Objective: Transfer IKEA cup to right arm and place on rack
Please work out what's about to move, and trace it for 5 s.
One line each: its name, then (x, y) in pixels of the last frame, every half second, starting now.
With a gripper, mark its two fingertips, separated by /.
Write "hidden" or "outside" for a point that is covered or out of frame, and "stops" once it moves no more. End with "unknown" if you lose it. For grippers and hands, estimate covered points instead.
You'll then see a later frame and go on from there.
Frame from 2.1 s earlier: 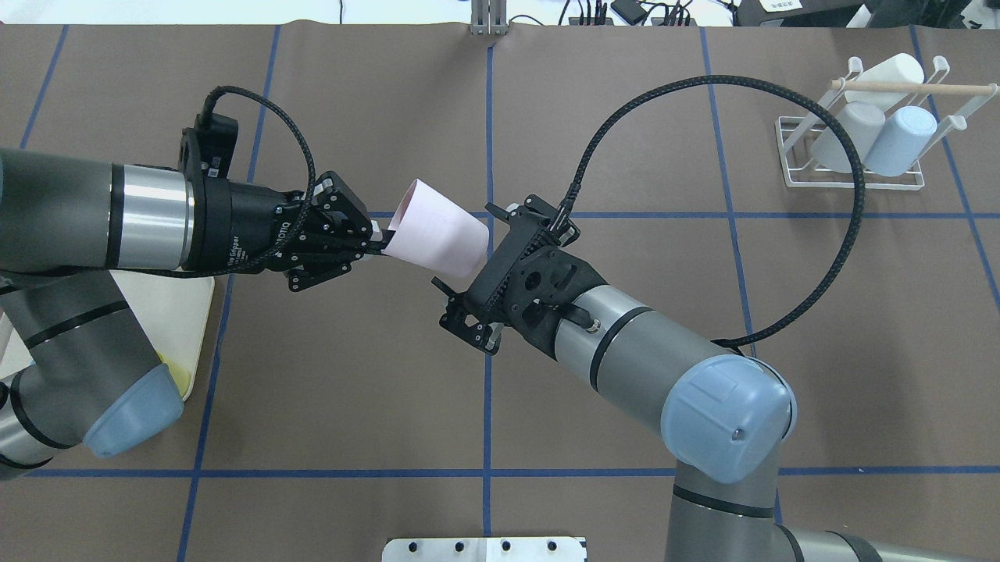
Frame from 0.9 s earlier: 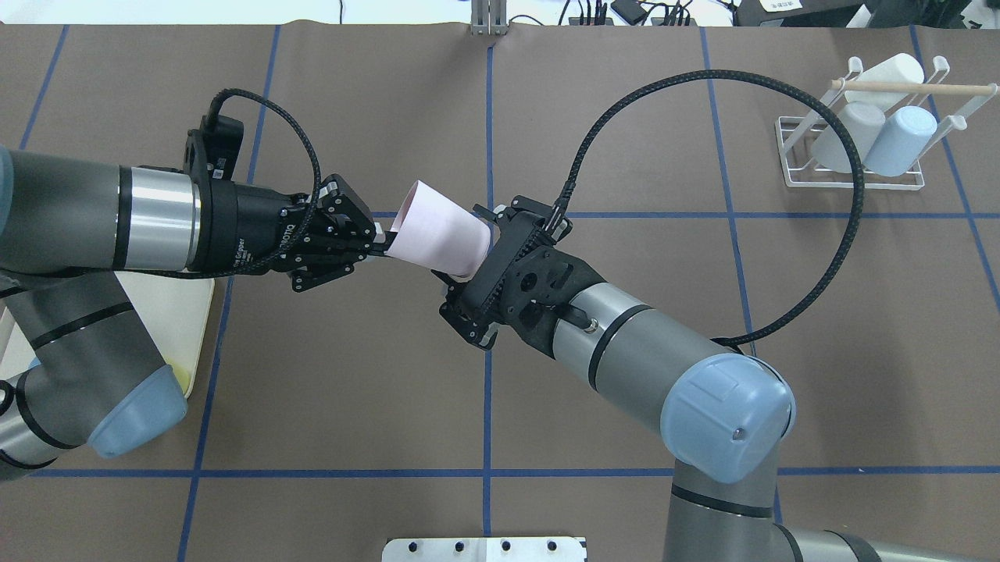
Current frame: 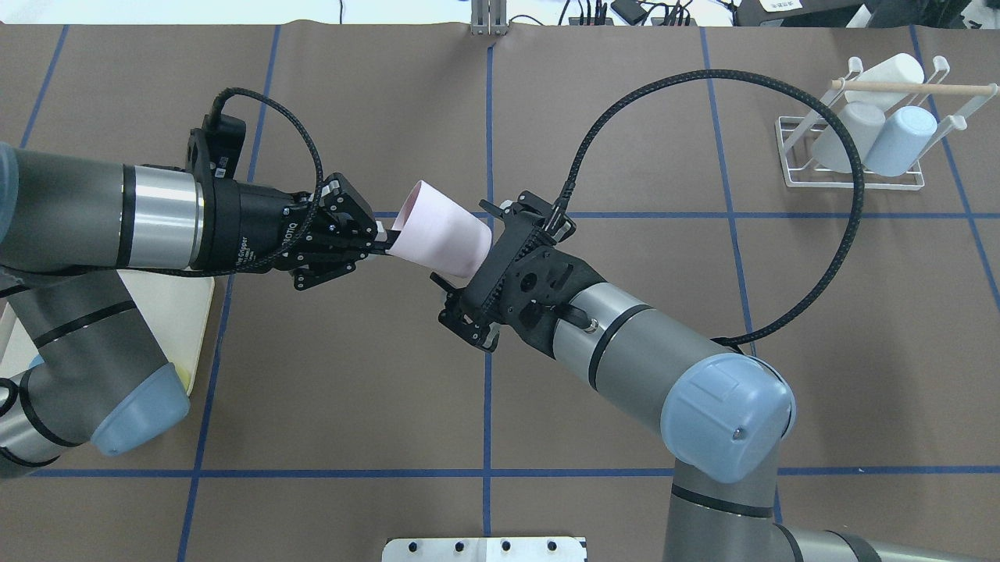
pink cup: (441, 233) (441, 233) (441, 233) (441, 229) (443, 223) (451, 209) (505, 163) (550, 128) hidden hidden hidden
robot's left gripper: (403, 243)/(404, 242) (403, 243)/(403, 241) (403, 242)/(404, 241) (403, 241)/(404, 240) (389, 246)/(406, 224) (307, 230)/(343, 188) (239, 219)/(274, 192) (226, 220)/(262, 203) stops
robot's right gripper: (437, 274)/(481, 210) (437, 274)/(481, 208) (437, 272)/(479, 210) (438, 265)/(472, 215) (442, 262)/(475, 213) (450, 246)/(484, 197) (492, 209)/(526, 162) (605, 136)/(636, 90) (738, 67)/(750, 12) (873, 6)/outside (901, 2)/outside

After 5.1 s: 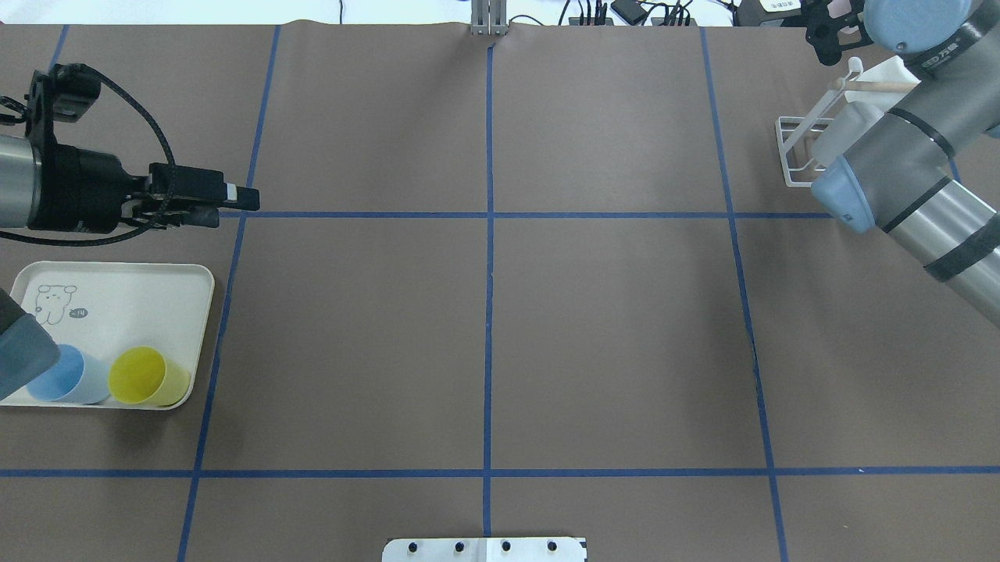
pink cup: hidden hidden (858, 20) (858, 30) (857, 38) (859, 39) (864, 36) (858, 48) (853, 60) (840, 77) (831, 89)
robot's right gripper: (900, 3)/outside (906, 11)/outside (909, 19)/outside (906, 33)/outside (902, 39)/(878, 3) (904, 34)/(876, 1) (911, 35)/(882, 2) (904, 43)/(875, 11) (896, 55)/(866, 24) (893, 60)/(864, 29) (892, 72)/(859, 23)

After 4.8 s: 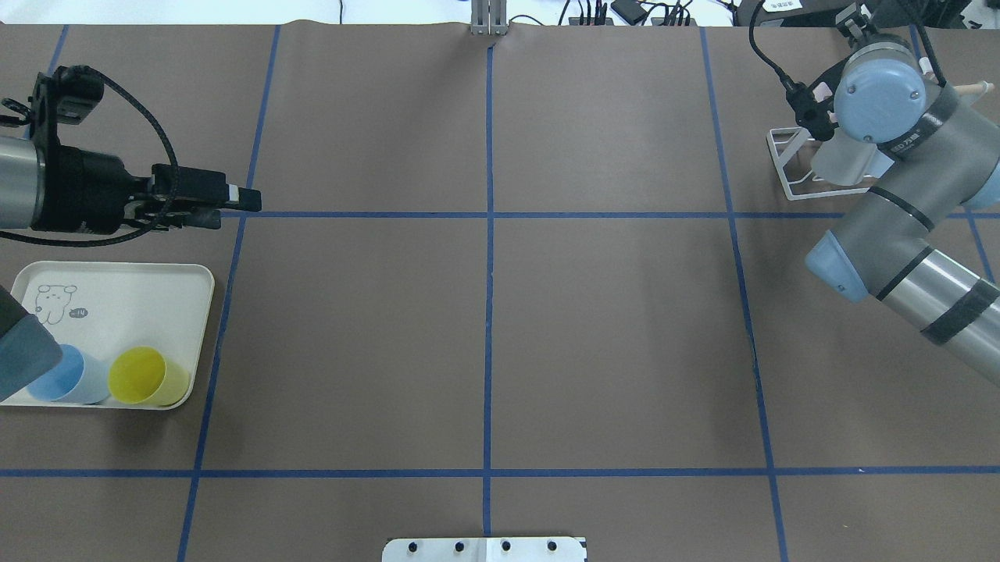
light blue cup: (67, 376) (67, 376) (67, 376) (67, 376) (67, 376) (67, 376) (67, 376) (67, 376) (69, 376) (72, 370) (67, 330)
robot's left gripper: (222, 218)/(259, 203) (222, 218)/(259, 203) (192, 216)/(230, 208) (66, 211)/(110, 225) outside/(41, 259) (25, 299)/(75, 323) (20, 345)/(68, 370) (11, 359)/(52, 382) (46, 360)/(62, 369) (57, 361)/(58, 362) (47, 297)/(48, 298)
robot's right gripper: (893, 70)/(860, 24) (886, 66)/(854, 16) (859, 58)/outside (793, 102)/(823, 29) (693, 150)/(749, 97) (648, 165)/(712, 127) (647, 172)/(710, 135) (649, 172)/(712, 135) (648, 173)/(711, 136) (647, 177)/(709, 140) (638, 183)/(699, 146)

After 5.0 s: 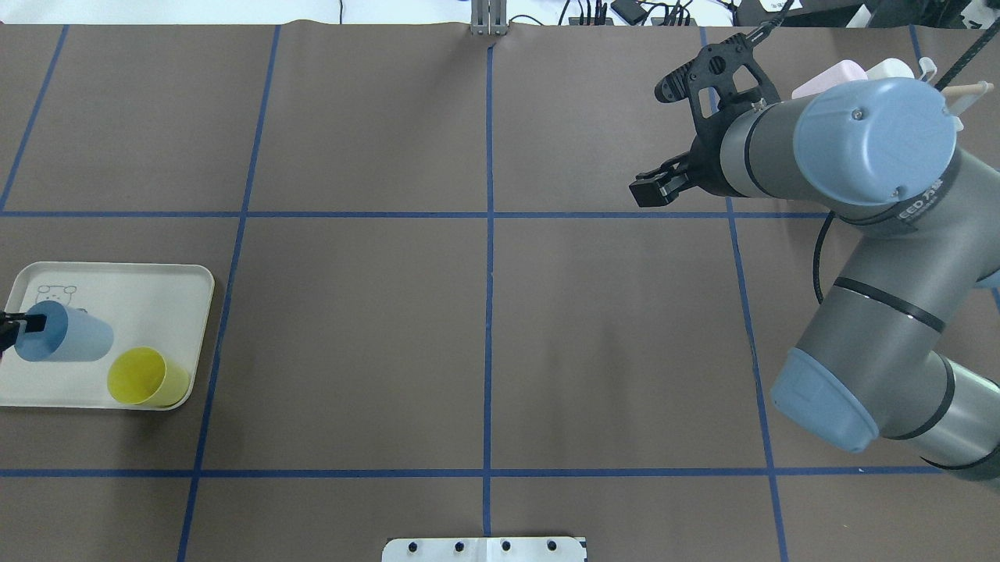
light blue cup: (64, 333) (146, 250) (227, 169) (302, 164) (377, 160) (428, 164) (435, 176) (440, 182) (447, 184) (455, 191) (455, 197)
robot's left gripper: (46, 299)/(47, 300) (118, 231)/(119, 231) (204, 184)/(205, 183) (338, 178)/(339, 176) (383, 185)/(384, 183) (397, 194)/(397, 191) (404, 205)/(405, 203) (406, 208)/(407, 206) (415, 209)/(416, 207) (422, 211)/(423, 209) (423, 213)/(424, 211)
robot's right gripper: (639, 183)/(700, 146) (593, 174)/(650, 137) (550, 180)/(603, 139) (517, 198)/(570, 150) (482, 216)/(534, 161) (457, 234)/(504, 170) (452, 241)/(499, 171) (451, 244)/(496, 173) (449, 249)/(493, 177) (446, 253)/(489, 181) (442, 250)/(482, 182)

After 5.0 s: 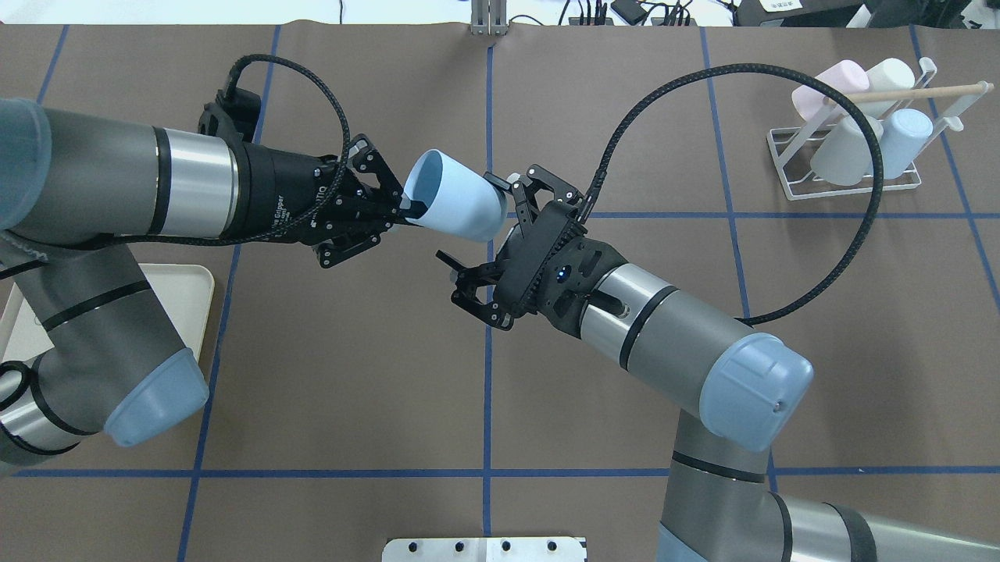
light blue cup: (455, 197) (456, 199) (456, 203) (476, 202) (578, 178) (733, 142) (887, 105) (950, 98) hidden (997, 119) (989, 119)
robot's left gripper: (423, 213)/(424, 211) (423, 214)/(424, 212) (411, 227)/(428, 200) (366, 233)/(406, 176) (281, 238)/(324, 203) (220, 253)/(266, 243) (208, 253)/(254, 246) stops
robot's right gripper: (442, 251)/(482, 182) (448, 246)/(483, 186) (454, 243)/(484, 192) (468, 243)/(499, 192) (537, 202)/(567, 155) (662, 141)/(688, 93) (894, 115)/(910, 60) outside outside outside outside

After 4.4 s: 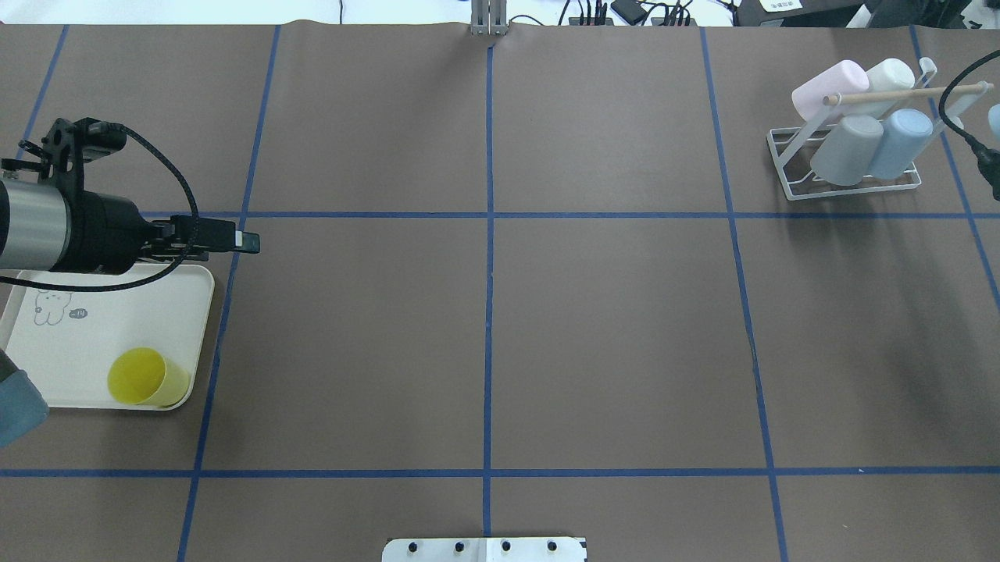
light blue cup: (998, 119) (990, 119) (982, 119) (974, 119) (970, 121) (966, 123) (961, 122) (955, 121) (951, 124) (947, 130) (945, 133)
robot's left gripper: (209, 251)/(256, 244) (210, 251)/(256, 244) (210, 251)/(256, 244) (210, 251)/(257, 244) (210, 251)/(257, 244) (210, 252)/(257, 244) (211, 252)/(257, 245) (212, 252)/(258, 245) (211, 253)/(258, 245) (209, 252)/(255, 245) (157, 262)/(204, 264)
robot's right gripper: outside outside outside outside outside/(998, 76) outside/(990, 77) outside/(981, 76) outside/(978, 74) outside/(971, 69) outside/(964, 61) (950, 125)/(934, 67)

